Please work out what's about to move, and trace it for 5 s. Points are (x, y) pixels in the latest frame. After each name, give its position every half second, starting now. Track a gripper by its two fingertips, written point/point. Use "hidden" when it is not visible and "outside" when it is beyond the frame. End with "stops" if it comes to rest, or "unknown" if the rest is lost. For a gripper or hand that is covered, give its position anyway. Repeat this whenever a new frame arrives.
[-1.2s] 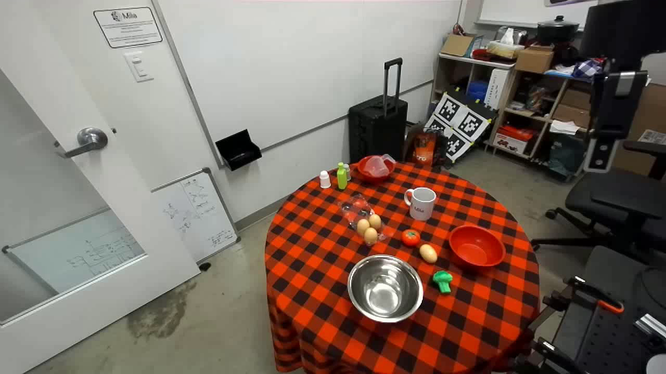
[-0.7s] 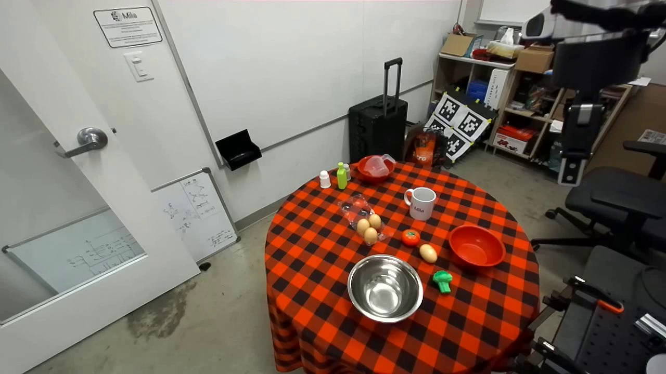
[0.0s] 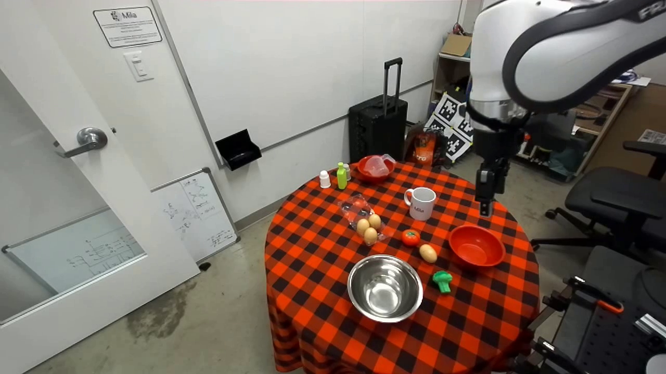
gripper: (498, 191)/(486, 213) (463, 216)/(451, 236) (446, 218)/(434, 237) (438, 212)/(427, 231) (433, 210)/(422, 227) (424, 215)/(412, 229) (421, 224)/(410, 239) (419, 230)/(409, 246) (422, 231)/(412, 245) (420, 233)/(413, 243) (413, 226)/(406, 236)

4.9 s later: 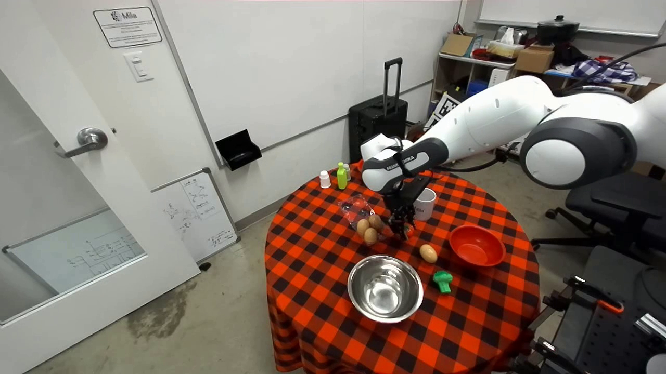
red toy tomato: (406, 231) (402, 227) (399, 246) (392, 279) (378, 291) stops
gripper: (415, 229)/(408, 239) (412, 221)/(406, 232) (411, 242)/(410, 254) (400, 273)/(399, 288) (384, 284)/(380, 300) (387, 285)/(381, 301) (391, 286)/(385, 303) (391, 287)/(384, 303) (392, 284)/(382, 304) (391, 278)/(379, 301) (387, 265)/(373, 287)

